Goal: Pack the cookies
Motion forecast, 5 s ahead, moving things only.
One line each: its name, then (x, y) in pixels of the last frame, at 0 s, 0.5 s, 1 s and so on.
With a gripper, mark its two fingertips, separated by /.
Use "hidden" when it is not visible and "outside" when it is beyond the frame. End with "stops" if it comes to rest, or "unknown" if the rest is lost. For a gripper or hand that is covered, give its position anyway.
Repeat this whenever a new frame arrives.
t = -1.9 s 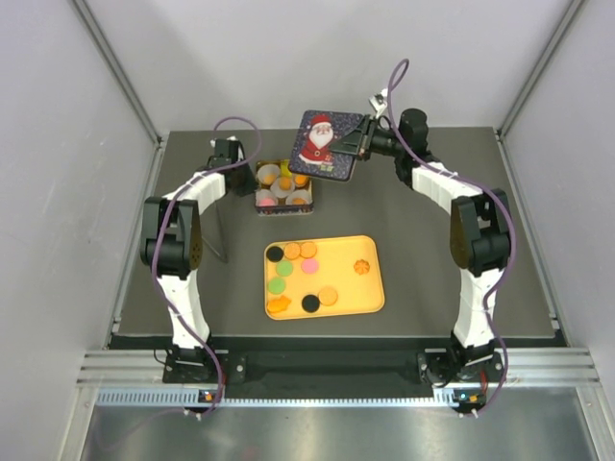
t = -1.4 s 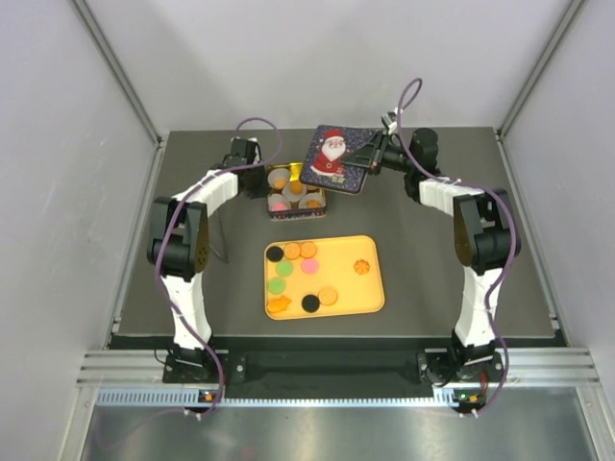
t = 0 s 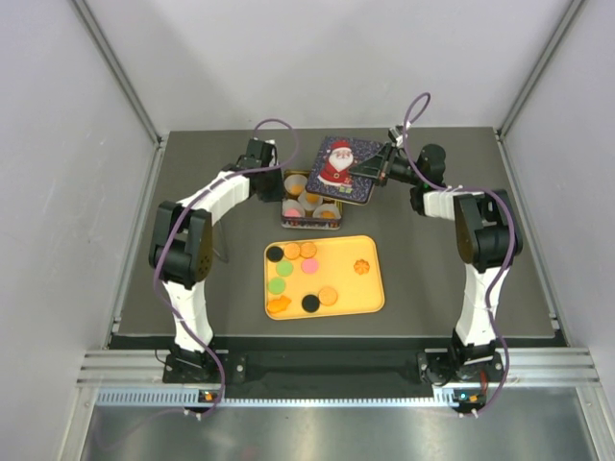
Santa-patterned tin lid: (346, 170) (346, 170) (346, 172) (332, 173) (315, 186) (311, 190) (311, 191) (312, 194) stops
robot's left gripper: (283, 199)/(286, 198) (282, 202)/(287, 201) (278, 197)/(285, 195) (257, 182)/(272, 176) (270, 190)/(287, 182) (276, 199)/(293, 190) (279, 201)/(295, 193) stops
robot's right gripper: (348, 170)/(348, 171) (348, 170)/(348, 171) (348, 172)/(348, 173) (333, 173)/(333, 174) (313, 189)/(313, 190) (312, 190)/(313, 191) (312, 191)/(313, 192) (317, 192)/(318, 195) (326, 194)/(328, 199) (330, 194)/(333, 200) (334, 193)/(339, 198)

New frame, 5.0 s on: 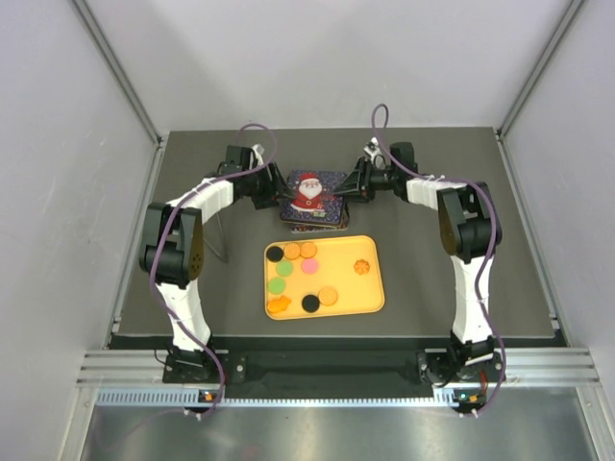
Santa-patterned tin lid: (314, 197) (313, 197) (315, 195) (313, 191) (315, 191) (322, 189) (326, 192) (326, 194) stops
robot's left gripper: (278, 204)/(293, 196) (279, 203)/(293, 194) (281, 201)/(295, 192) (279, 202)/(293, 194) (280, 202)/(294, 194) (288, 200)/(303, 194) (293, 201)/(308, 196) (292, 204)/(309, 199) (293, 210)/(311, 204) (291, 209)/(309, 203) (278, 184)/(298, 182)
robot's right gripper: (334, 193)/(338, 198) (336, 191)/(341, 197) (337, 189)/(343, 195) (343, 189)/(348, 194) (349, 187)/(355, 192) (342, 191)/(354, 198) (342, 193)/(354, 199) (342, 194)/(353, 199) (342, 197)/(353, 200) (344, 193)/(364, 198) (346, 219)/(368, 226)

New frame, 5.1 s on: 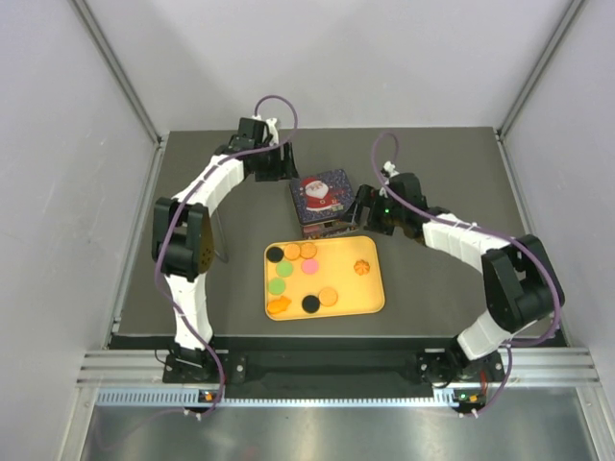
robot's left gripper: (278, 179)/(298, 178) (282, 171)/(301, 172) (292, 167)/(310, 167) (300, 169)/(316, 170) (299, 169)/(314, 170) (297, 171)/(312, 172) (297, 175)/(312, 176) (293, 181)/(309, 179) (294, 183)/(311, 181) stops
robot's right gripper: (342, 220)/(364, 226) (332, 217)/(353, 230) (329, 217)/(348, 232) (328, 214)/(346, 230) (327, 211)/(345, 226) (328, 207)/(346, 222) (328, 202)/(346, 216) (331, 192)/(351, 204) stops

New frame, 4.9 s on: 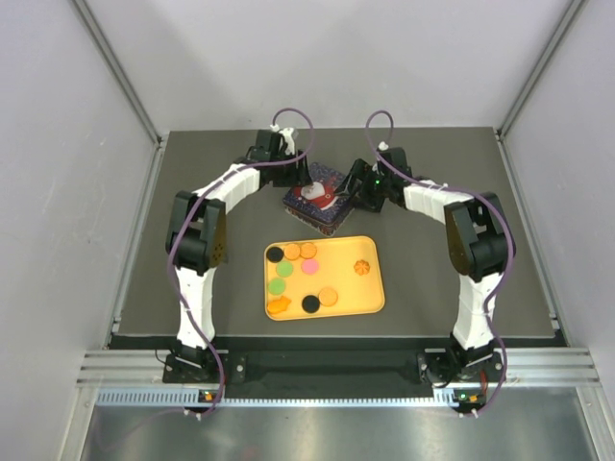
robot's right gripper: (333, 194)/(352, 206) (336, 195)/(353, 204) (338, 194)/(352, 200) (336, 193)/(353, 199) (333, 193)/(353, 199) (332, 192)/(352, 198) (335, 193)/(351, 198) (337, 193)/(348, 197) (334, 193)/(352, 201) (334, 207)/(351, 215) (333, 210)/(338, 213)

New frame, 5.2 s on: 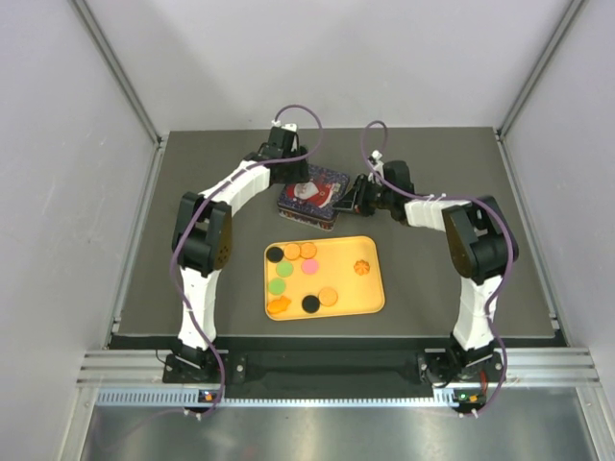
robot's left gripper: (288, 181)/(307, 180) (290, 181)/(309, 181) (292, 181)/(311, 180) (293, 180)/(312, 179) (293, 180)/(312, 179) (293, 180)/(312, 180) (293, 180)/(312, 180) (292, 180)/(312, 180) (291, 181)/(311, 180) (290, 181)/(310, 181) (270, 176)/(292, 174)
robot's right gripper: (334, 209)/(338, 210) (346, 203)/(349, 204) (338, 192)/(338, 192) (345, 229)/(345, 229) (335, 190)/(335, 190) (333, 209)/(333, 209) (334, 209)/(334, 209) (339, 205)/(342, 205) (335, 208)/(337, 208) (331, 209)/(333, 209) (332, 181)/(358, 180)

